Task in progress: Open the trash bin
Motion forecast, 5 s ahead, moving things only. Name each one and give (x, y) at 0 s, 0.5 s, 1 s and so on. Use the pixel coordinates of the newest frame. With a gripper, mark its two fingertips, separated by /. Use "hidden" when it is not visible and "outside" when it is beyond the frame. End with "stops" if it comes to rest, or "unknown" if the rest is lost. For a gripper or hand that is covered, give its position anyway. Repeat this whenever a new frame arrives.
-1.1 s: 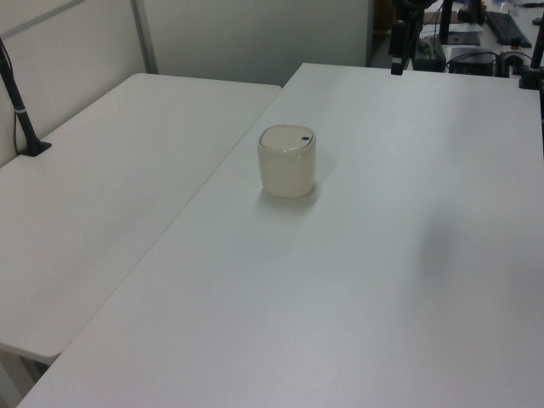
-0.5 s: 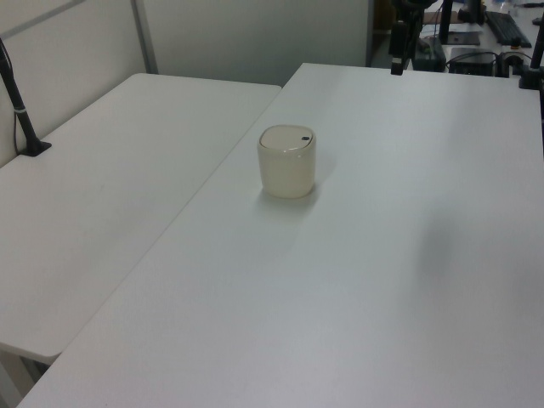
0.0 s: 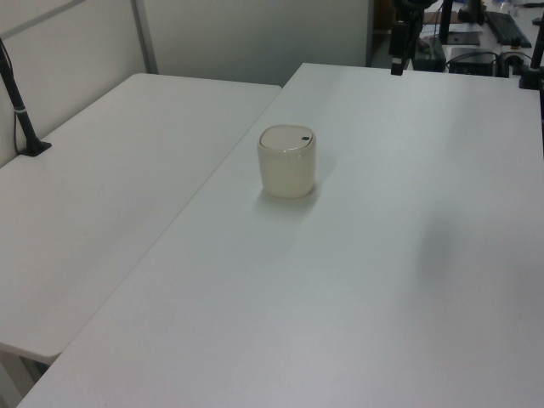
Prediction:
gripper: (408, 59)/(396, 74) (408, 59)/(396, 74) (408, 58)/(396, 74) (408, 58)/(396, 74) (408, 58)/(396, 74) (408, 59)/(396, 74) (406, 61)/(397, 77) (382, 75)/(377, 82) (342, 82)/(342, 82) (309, 104)/(309, 104) (304, 119)/(304, 119)

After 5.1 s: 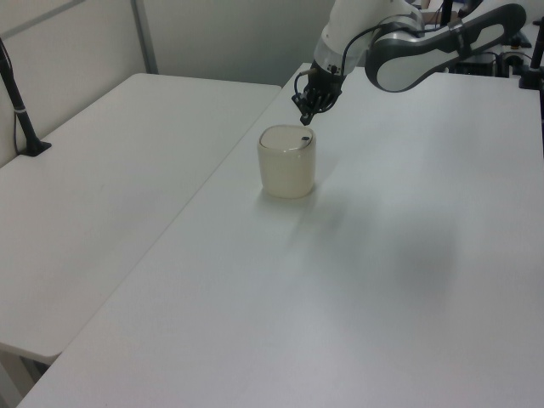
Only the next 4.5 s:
cream trash bin lid: (286, 137) (286, 137) (286, 137) (281, 132) (268, 116) stops
gripper: (304, 122)/(304, 122) (305, 134)/(305, 134) (305, 135)/(305, 135) (303, 123)/(302, 123) (312, 79)/(312, 79) (343, 66)/(343, 66) (385, 60)/(384, 60) (404, 55)/(402, 56) (407, 53)/(399, 63) (409, 48)/(399, 62)

